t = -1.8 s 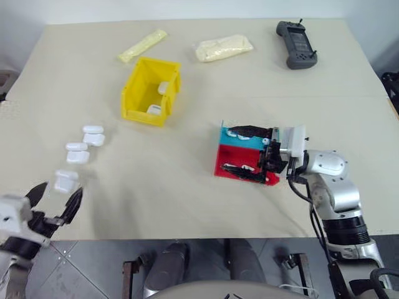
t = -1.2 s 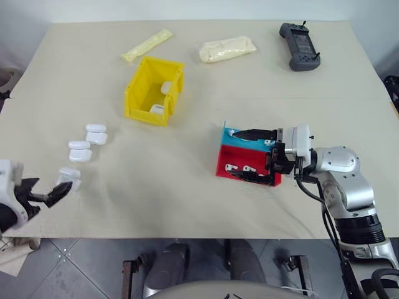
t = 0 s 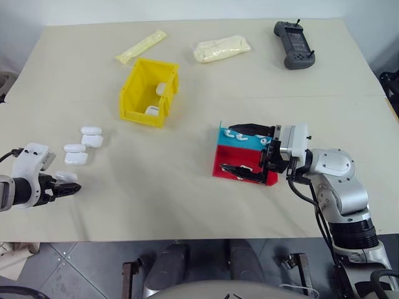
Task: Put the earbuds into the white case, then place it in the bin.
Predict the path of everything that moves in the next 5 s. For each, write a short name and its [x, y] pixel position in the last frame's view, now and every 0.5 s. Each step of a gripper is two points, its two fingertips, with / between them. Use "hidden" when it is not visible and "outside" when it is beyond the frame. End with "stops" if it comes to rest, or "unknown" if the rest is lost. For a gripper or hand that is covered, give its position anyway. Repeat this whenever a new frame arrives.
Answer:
white earbud case: [65, 181] [114, 169] [175, 154] [215, 161] [214, 163] [215, 163] [218, 163] [219, 162] [218, 162] [221, 160] [220, 155]
white earbud: hidden hidden [264, 179] [264, 179] [264, 179] [264, 179] [264, 179] [263, 179] [262, 173] [255, 129] [236, 137]
left gripper: [67, 181]/[81, 187] [116, 164]/[130, 179] [178, 143]/[190, 168] [221, 147]/[225, 178] [220, 150]/[225, 180] [221, 150]/[227, 179] [224, 150]/[230, 179] [224, 149]/[231, 178] [224, 148]/[229, 178] [228, 148]/[231, 178] [225, 143]/[231, 173]
right gripper: [228, 128]/[219, 165] [246, 127]/[234, 163] [269, 125]/[253, 159] [325, 160]/[302, 188] [289, 158]/[277, 190] [271, 163]/[265, 187] [265, 171]/[261, 184] [264, 176]/[261, 183] [261, 169]/[259, 177] [256, 123]/[249, 132] [237, 130]/[229, 140]

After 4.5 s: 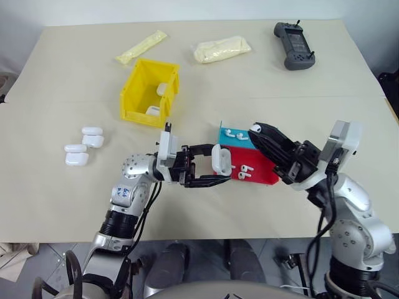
white earbud case: [221, 160] [220, 155] [220, 154] [221, 154] [221, 153] [221, 153] [221, 153] [221, 154] [213, 151] [213, 149] [217, 150]
white earbud: [255, 129] [236, 137] [227, 142] [227, 144] [226, 143] [226, 143] [225, 145] [224, 148] [216, 145] [215, 143] [219, 144]
left gripper: [228, 148]/[231, 178] [225, 143]/[231, 173] [224, 141]/[230, 171] [225, 142]/[231, 172] [225, 141]/[231, 171] [224, 140]/[231, 170] [225, 141]/[231, 170] [226, 142]/[231, 171] [219, 139]/[224, 167] [218, 137]/[224, 165] [222, 138]/[228, 165]
right gripper: [256, 123]/[249, 132] [237, 130]/[229, 140] [229, 135]/[221, 144] [229, 138]/[221, 147] [228, 136]/[221, 146] [227, 135]/[220, 146] [229, 133]/[220, 151] [233, 132]/[221, 158] [309, 150]/[287, 176] [307, 124]/[290, 153] [272, 115]/[268, 143]

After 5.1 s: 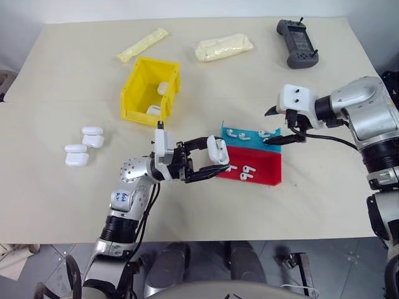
white earbud: [269, 142] [266, 139] [265, 139] [270, 139] hidden hidden hidden hidden [284, 142] [282, 138] [270, 128]
red and blue tray: [250, 156] [248, 154] [247, 153] [252, 152] [257, 152] [258, 152] [259, 151] [261, 152] stops
right gripper: [264, 115]/[263, 142] [264, 129]/[265, 141] [260, 134]/[262, 144] [266, 134]/[268, 144] [271, 133]/[272, 145] [271, 131]/[272, 146] [270, 129]/[272, 145] [275, 131]/[277, 146] [280, 134]/[281, 147] [279, 135]/[280, 142] [268, 124]/[268, 132]

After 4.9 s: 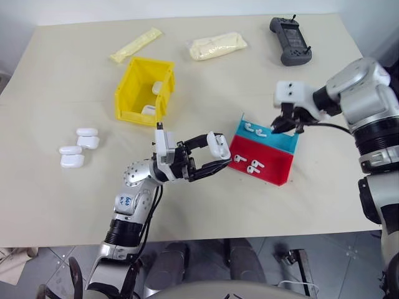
white earbud case: [218, 146] [219, 145] [219, 145] [219, 145] [218, 144] [201, 148] [203, 158] [206, 157] [196, 146] [143, 120] [144, 98]
white earbud: [220, 140] [221, 138] [221, 138] [221, 138] [220, 138] [203, 142] [204, 153] hidden hidden hidden hidden
white earbud: [274, 129] [256, 124] [236, 132] [225, 143] [223, 149] [206, 152] [206, 163] hidden hidden hidden hidden
left gripper: [223, 134]/[231, 159] [224, 133]/[231, 159] [224, 133]/[230, 159] [224, 134]/[230, 160] [223, 133]/[229, 159] [202, 138]/[210, 160] [205, 147]/[209, 171] [208, 147]/[213, 170] [196, 135]/[204, 158] [139, 113]/[155, 125] [137, 83]/[161, 92]
right gripper: [272, 125]/[272, 133] [254, 119]/[253, 128] [236, 128]/[233, 136] [226, 138]/[223, 146] [227, 144]/[225, 159] [244, 146]/[244, 152] [215, 154]/[215, 158] [209, 160]/[209, 163] [246, 160]/[246, 163] [278, 132]/[260, 158] [274, 123]/[253, 155]

